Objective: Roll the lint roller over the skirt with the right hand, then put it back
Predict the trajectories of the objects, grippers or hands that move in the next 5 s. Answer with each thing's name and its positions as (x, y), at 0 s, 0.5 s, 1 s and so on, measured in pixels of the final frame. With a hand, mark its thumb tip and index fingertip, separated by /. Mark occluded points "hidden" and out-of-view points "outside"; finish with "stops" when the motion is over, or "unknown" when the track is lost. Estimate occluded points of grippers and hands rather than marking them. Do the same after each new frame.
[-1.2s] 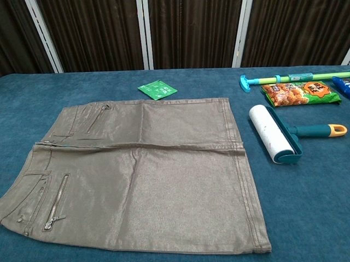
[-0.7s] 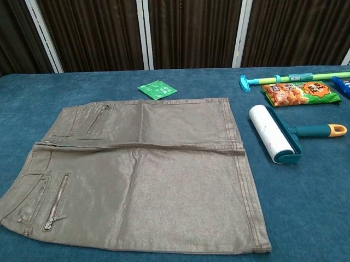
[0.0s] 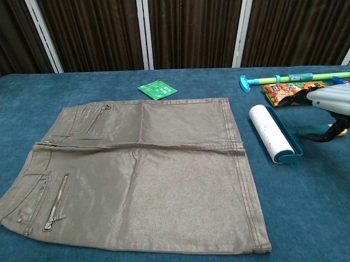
teal and white lint roller: (287, 134) (287, 134) (283, 131) (274, 119) (256, 106) (195, 147) (173, 181) (202, 170) (237, 146) (196, 178) (185, 193)
five-fingered robot hand: (304, 136)/(278, 105) (308, 139)/(281, 113) (308, 132)/(288, 116) (299, 117)/(283, 106) (283, 102)/(264, 90) (223, 125)/(201, 117) (199, 152)/(178, 145) (227, 146)/(209, 139) (263, 128)/(245, 121) (220, 154)/(202, 148) (206, 166)/(188, 159)

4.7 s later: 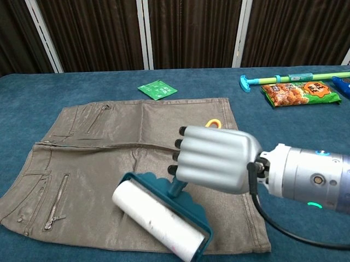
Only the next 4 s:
teal and white lint roller: (170, 206) (199, 181) (243, 149) (229, 162) (193, 200) (220, 172) (275, 129) (305, 117) (302, 126)
five-fingered robot hand: (191, 177)/(172, 171) (219, 156)/(201, 148) (265, 129)/(249, 123) (252, 139)/(235, 133) (215, 173)/(196, 166) (243, 149)/(225, 142) (304, 115)/(287, 105) (338, 103)/(317, 94) (342, 98)/(305, 88)

